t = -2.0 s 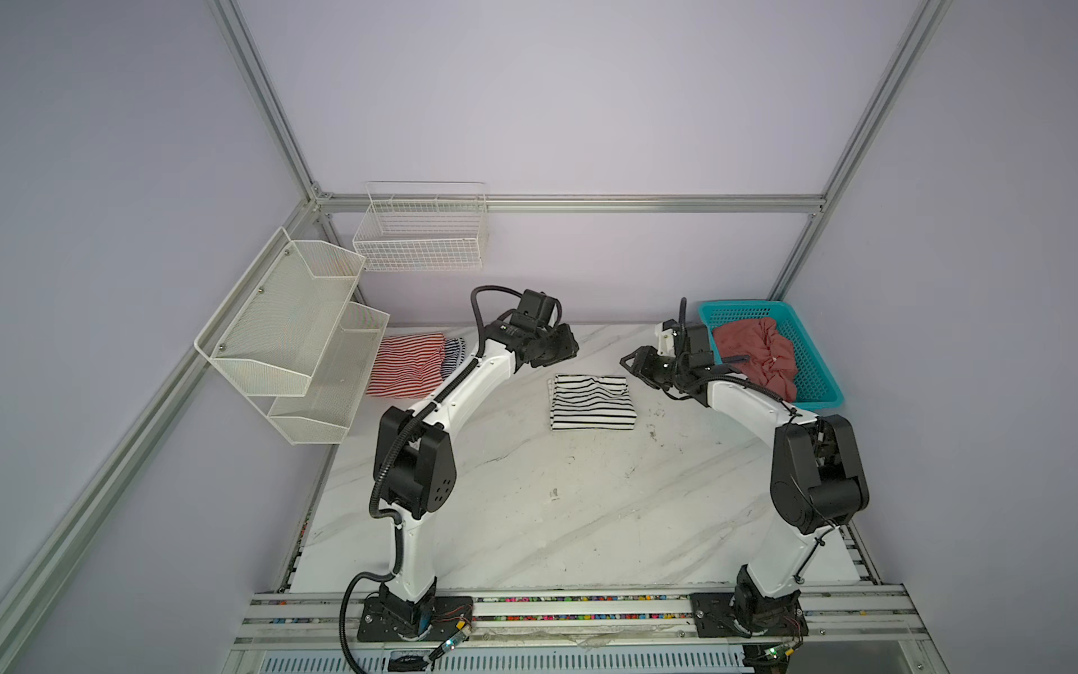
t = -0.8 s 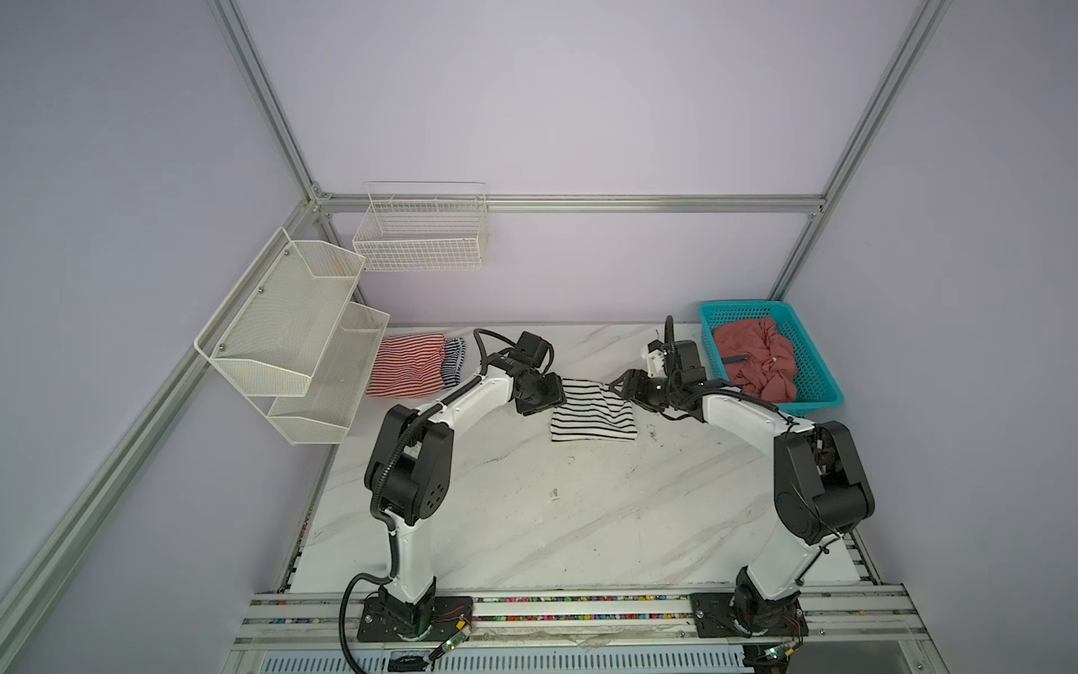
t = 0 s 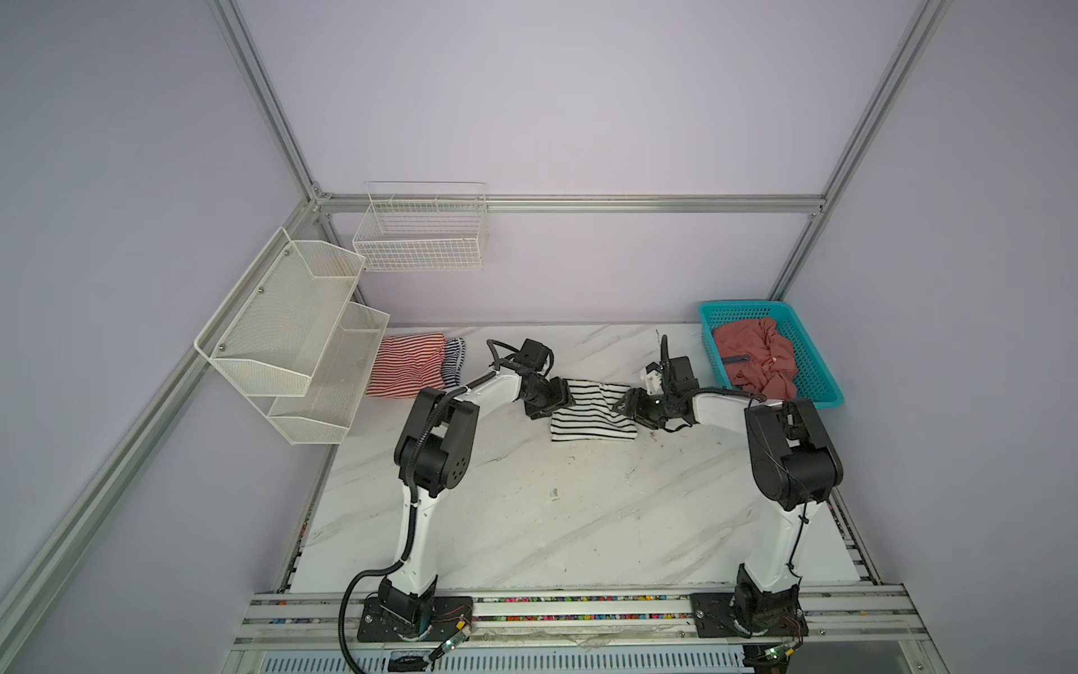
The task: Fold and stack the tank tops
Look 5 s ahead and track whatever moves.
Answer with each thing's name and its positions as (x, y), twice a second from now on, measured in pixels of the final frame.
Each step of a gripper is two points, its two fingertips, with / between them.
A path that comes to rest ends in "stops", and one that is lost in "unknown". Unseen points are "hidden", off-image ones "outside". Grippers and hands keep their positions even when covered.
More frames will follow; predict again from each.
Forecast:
black-and-white striped tank top: (593, 411) (596, 408) (569, 393) (521, 377) (482, 369) (449, 362) (439, 355) (431, 354) (424, 359) (419, 363) (416, 364)
robot's left gripper: (554, 412)/(576, 403) (572, 412)/(581, 408) (552, 400)/(552, 400) (505, 364)/(505, 364) (466, 357)/(466, 357) (442, 340)/(442, 340) (426, 333)/(427, 334) (406, 333)/(407, 333) (399, 350)/(403, 350) (389, 347)/(420, 346) (375, 319)/(410, 314)

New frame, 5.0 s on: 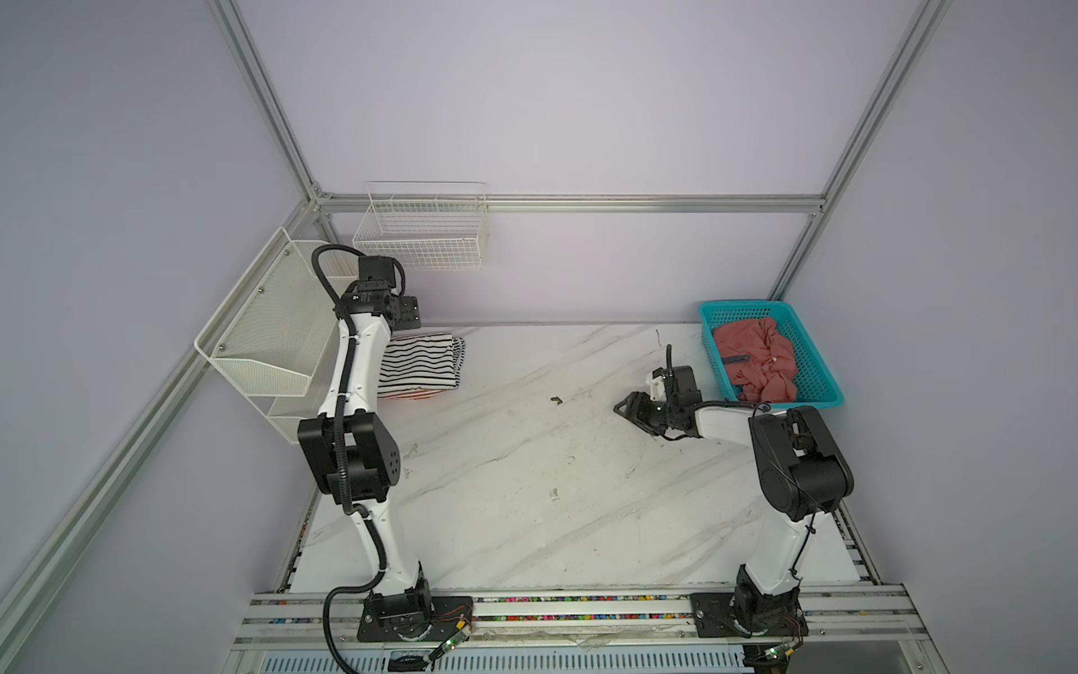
red tank top with grey trim: (756, 359) (756, 359) (756, 359) (756, 359) (763, 357) (770, 352) (751, 320) (679, 329) (637, 384) (632, 375) (589, 425)
robot's left gripper: (376, 319)/(410, 314) (455, 312)/(483, 305) (546, 341)/(574, 344) (568, 361)/(595, 366) (568, 364)/(596, 370) (567, 364)/(595, 369) (560, 370)/(588, 375) (551, 363)/(581, 368) (543, 361)/(574, 365) (536, 355)/(568, 359) (522, 357)/(556, 361)
robot's right gripper: (614, 410)/(629, 419) (628, 364)/(646, 373) (740, 326)/(765, 342) (735, 372)/(761, 387) (751, 380)/(752, 381) (796, 311)/(798, 313) (779, 256)/(781, 257) (719, 259)/(720, 259) (639, 334)/(640, 335) (659, 318)/(661, 319) (574, 373)/(595, 383)

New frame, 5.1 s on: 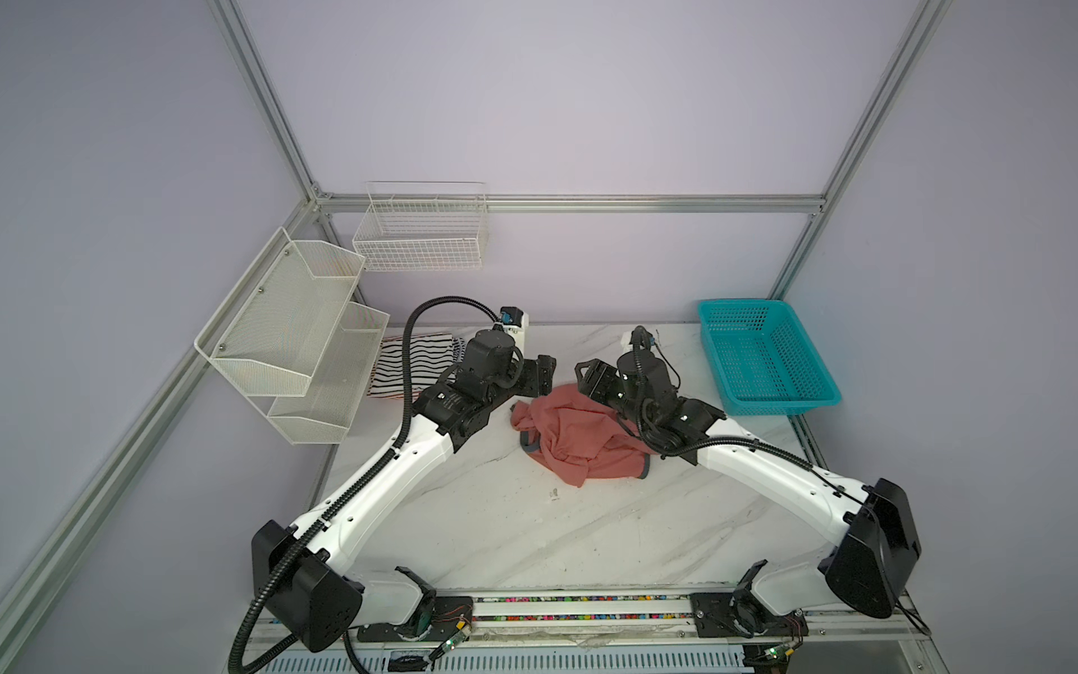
red tank top with grey trim: (583, 433) (600, 430) (600, 430) (600, 430) (596, 430) (593, 430) (594, 421) (590, 374) (576, 278) (572, 313) (566, 409)
robot's left gripper: (522, 359)/(555, 362) (556, 429)/(581, 430) (561, 468)/(589, 467) (557, 483)/(585, 482) (563, 483)/(571, 482) (526, 453)/(526, 453) (462, 359)/(462, 359) (480, 326)/(480, 326) (463, 184)/(464, 184) (482, 298)/(482, 298) (477, 457)/(477, 456)
robot's right gripper: (577, 367)/(599, 378) (647, 368)/(668, 377) (661, 421)/(686, 428) (669, 436)/(694, 443) (678, 441)/(679, 441) (700, 401)/(700, 402) (761, 308)/(761, 308) (732, 284)/(733, 284) (721, 169)/(721, 169) (716, 288)/(717, 288) (692, 435)/(692, 435)

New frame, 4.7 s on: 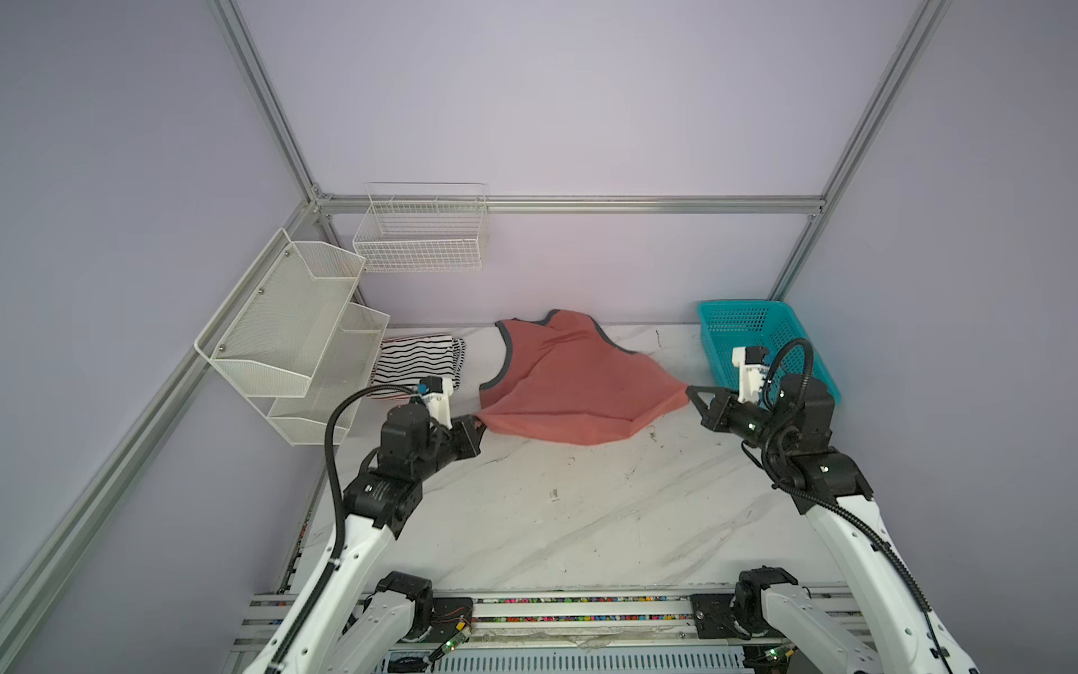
red tank top with grey trim: (574, 382) (559, 431) (562, 456) (564, 472) (564, 472) (563, 469) (575, 461) (581, 447) (585, 438) stops
robot's left gripper: (486, 417)/(486, 417) (486, 492)/(488, 491) (467, 533)/(477, 528) (481, 490)/(495, 485) (519, 405)/(531, 403) (522, 409)/(532, 407) (512, 421)/(521, 417) (521, 461)/(528, 455) (523, 481)/(533, 474) (550, 403)/(560, 399) (540, 419)/(549, 415)
robot's right gripper: (688, 388)/(688, 388) (693, 457)/(693, 457) (703, 484)/(711, 488) (679, 473)/(689, 479) (617, 477)/(630, 480) (610, 463)/(623, 466) (623, 436)/(637, 440) (613, 383)/(625, 385) (593, 368)/(608, 369) (636, 369)/(656, 372) (679, 412)/(701, 418)

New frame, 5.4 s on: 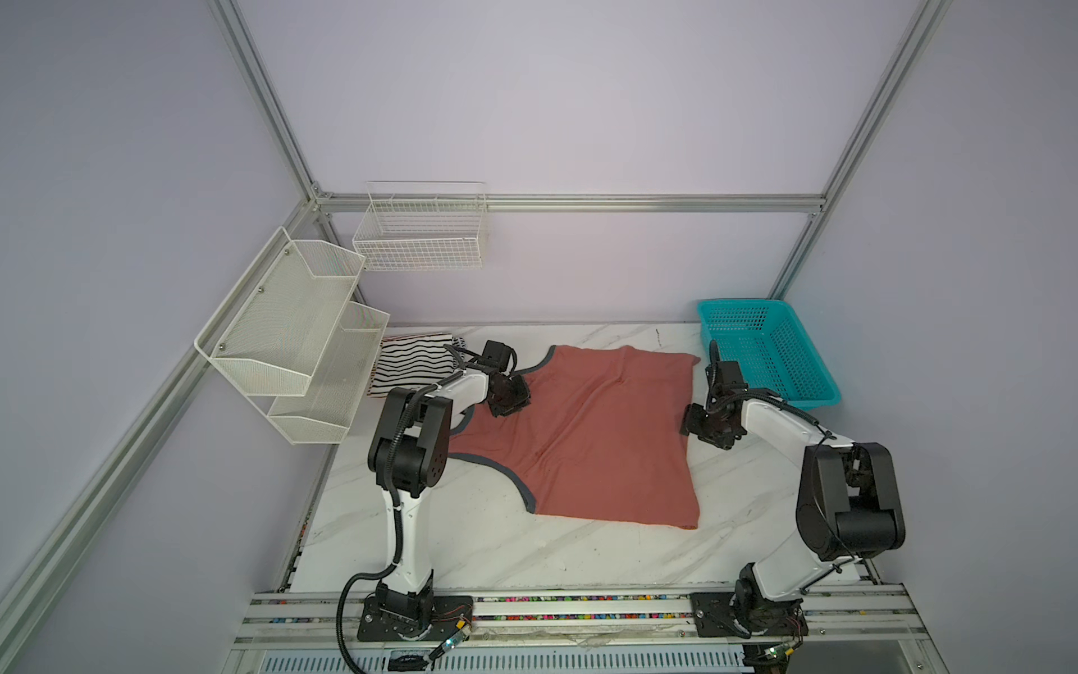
red tank top with grey trim: (584, 433) (582, 433) (574, 438) (569, 441) (564, 441) (565, 444) (569, 449) (564, 448) stops
robot's left gripper: (522, 408)/(529, 404) (507, 411)/(513, 407) (496, 425)/(503, 420) (494, 433)/(500, 428) (495, 433)/(501, 428) (513, 442)/(520, 438) (524, 452)/(531, 448) (512, 447)/(519, 444) (486, 429)/(494, 425) (493, 415)/(502, 411) (537, 438)/(546, 435)
robot's right gripper: (682, 430)/(707, 439) (675, 428)/(693, 436) (683, 413)/(683, 413) (645, 409)/(646, 409) (607, 422)/(629, 425) (663, 404)/(669, 406) (661, 393)/(663, 394) (669, 386)/(671, 386) (673, 380)/(674, 380) (658, 378)/(660, 378) (655, 381)/(656, 381)

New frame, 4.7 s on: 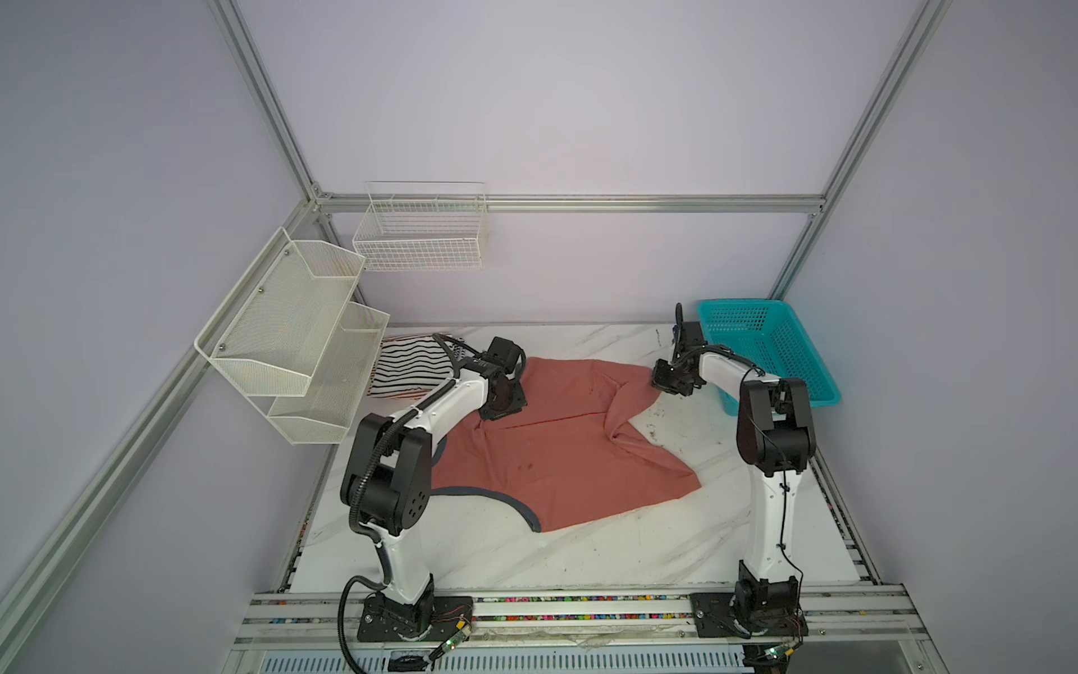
robot's left gripper: (505, 411)/(515, 407) (541, 463)/(550, 461) (537, 465)/(545, 463) (507, 446)/(516, 443) (508, 447)/(517, 444) (525, 442)/(535, 440) (543, 449)/(554, 448) (541, 455)/(551, 455) (540, 459)/(551, 458) (539, 463)/(549, 462) (534, 472)/(545, 471)
robot's right gripper: (655, 385)/(657, 385) (656, 378)/(658, 379) (663, 373)/(666, 374) (669, 368)/(672, 369) (660, 365)/(675, 367) (651, 377)/(671, 380) (657, 452)/(679, 459) (652, 478)/(674, 486) (654, 487)/(659, 489) (642, 460)/(643, 460) (607, 466)/(614, 467)

